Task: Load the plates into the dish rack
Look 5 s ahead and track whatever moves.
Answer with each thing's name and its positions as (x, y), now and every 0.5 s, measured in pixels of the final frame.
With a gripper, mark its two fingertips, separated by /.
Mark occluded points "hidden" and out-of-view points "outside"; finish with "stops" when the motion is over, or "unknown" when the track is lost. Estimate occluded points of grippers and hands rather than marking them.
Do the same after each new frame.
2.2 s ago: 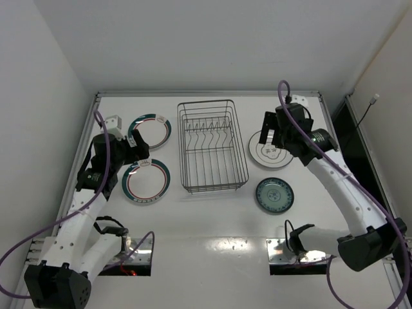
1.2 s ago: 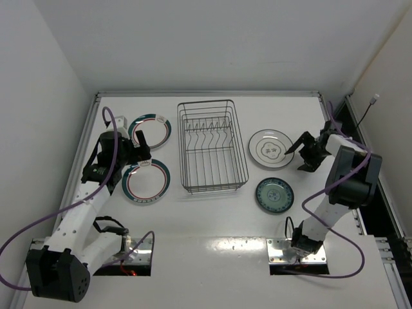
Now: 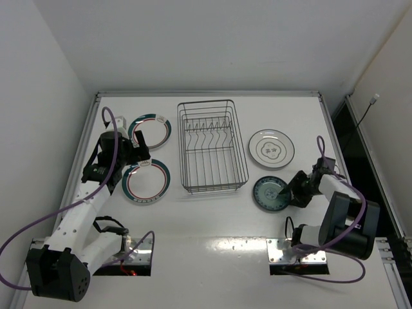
small blue-green patterned plate: (272, 193) (276, 181) (273, 143) (253, 112) (238, 117) (230, 125) (227, 131) stops
white plate with thin dark rim: (272, 149) (272, 149) (272, 149) (272, 149) (272, 149) (272, 149) (272, 149) (272, 149) (269, 148) (257, 141) (238, 131)
right gripper: (279, 194)/(288, 203) (289, 187)/(292, 190) (286, 152)/(289, 155) (262, 119)/(265, 121) (238, 121)/(242, 122) (227, 129)/(231, 129) (236, 132)/(243, 133) (269, 145)/(280, 153) (281, 160)/(288, 168) (266, 154)/(269, 156) (242, 139)/(246, 140)

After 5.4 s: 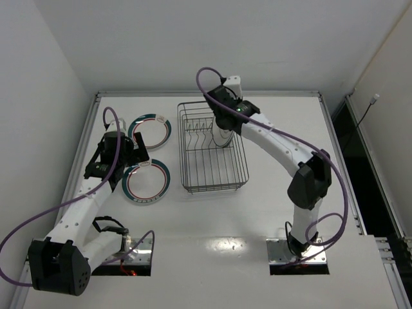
white plate with thin dark rim: (223, 123) (221, 121) (221, 111) (221, 117) (222, 123) stops
plate with green and red rim: (146, 181) (146, 181) (146, 181) (146, 181) (146, 181) (146, 181) (146, 181) (144, 161) (148, 141) (176, 127) (199, 124)
left gripper: (137, 133)/(126, 138) (137, 133)/(126, 138) (137, 133)/(126, 138) (137, 133)/(126, 138) (130, 139)/(128, 148) (117, 152)/(133, 167) (143, 184)/(138, 203) (139, 173)/(134, 184) (136, 157)/(134, 160) (158, 145)/(156, 148) (172, 148)/(165, 158)
right gripper: (223, 127)/(227, 127) (217, 131)/(221, 131) (218, 127)/(221, 127) (218, 130)/(222, 130) (220, 135)/(226, 135) (225, 142)/(235, 142) (223, 154)/(232, 164) (223, 155)/(235, 167) (219, 154)/(233, 167) (193, 149)/(209, 157) (206, 140)/(211, 144)

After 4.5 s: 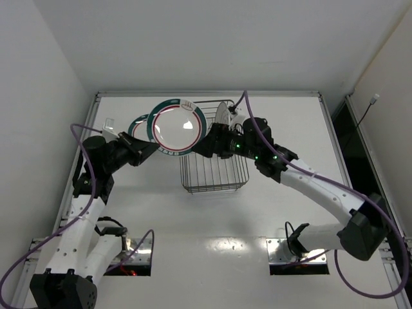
plate with green and red rim: (176, 127) (200, 124) (224, 105) (217, 124) (216, 126) (216, 126) (216, 126) (216, 126) (216, 126) (216, 126) hidden
plate with green and red rim: (149, 131) (149, 131) (149, 131) (149, 131) (149, 131) (149, 131) (151, 131) (155, 127) (144, 99) (177, 123) (203, 132)
left gripper: (159, 145)/(157, 147) (171, 147)/(164, 158) (132, 134)/(152, 155) (129, 134)/(148, 154) (129, 130)/(146, 150) (126, 127)/(144, 144) (126, 127)/(143, 140) (140, 136)/(144, 140) (129, 114)/(129, 116) (157, 135)/(156, 137) (180, 141)/(178, 143)
right gripper: (192, 149)/(209, 157) (207, 139)/(211, 143) (225, 121)/(229, 122) (214, 134)/(218, 134) (211, 135)/(216, 135) (216, 129)/(226, 129) (226, 125)/(237, 127) (242, 126)/(247, 136) (233, 134)/(242, 146) (219, 134)/(234, 145) (216, 136)/(221, 141)

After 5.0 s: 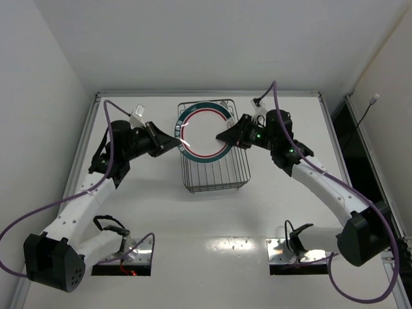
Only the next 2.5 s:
plate with green and red rim: (205, 132) (221, 117) (213, 119) (209, 120) stops
left gripper: (181, 141)/(180, 144) (134, 110)/(152, 133) (129, 118)/(146, 142) (129, 124)/(147, 147) stops
right gripper: (216, 136)/(220, 140) (227, 123)/(231, 126) (212, 126)/(216, 127) (206, 127)/(211, 127) (213, 129)/(221, 129) (229, 139)/(242, 139)

